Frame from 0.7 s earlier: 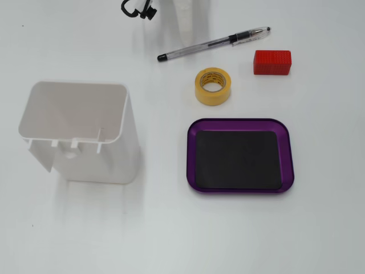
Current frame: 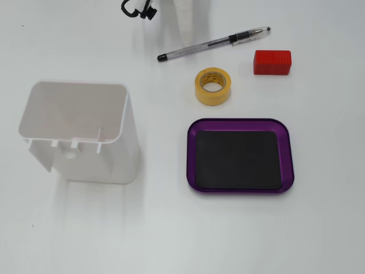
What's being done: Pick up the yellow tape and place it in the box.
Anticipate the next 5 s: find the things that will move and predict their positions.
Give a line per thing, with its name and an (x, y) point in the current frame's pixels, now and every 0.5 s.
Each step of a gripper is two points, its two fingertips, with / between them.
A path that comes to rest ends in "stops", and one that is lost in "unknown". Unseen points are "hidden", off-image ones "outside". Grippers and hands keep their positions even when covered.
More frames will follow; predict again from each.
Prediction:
yellow tape roll: (213, 86) (213, 86) (213, 86) (213, 86) (214, 86) (216, 85) (218, 85) (218, 85) (219, 82) (220, 77) (243, 73)
white robot gripper: (187, 46)/(186, 42) (187, 42)/(186, 38) (189, 41)/(188, 38) (197, 55)/(196, 50) (202, 64)/(200, 56) (203, 71)/(202, 59) (205, 78)/(204, 62) (219, 79)/(216, 62) (222, 77)/(219, 63) (217, 72)/(217, 64) (239, 67)/(237, 61)

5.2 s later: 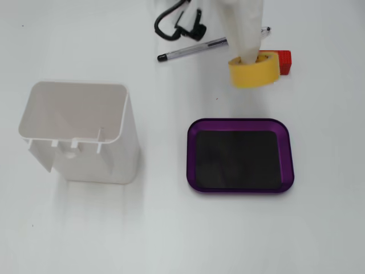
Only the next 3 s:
yellow tape roll: (254, 70) (254, 122) (255, 155) stops
white robot gripper: (250, 63)/(248, 58) (250, 114)/(248, 107) (255, 125)/(244, 103) outside (191, 41)/(189, 37) (189, 42)/(188, 39) (187, 43)/(186, 40)

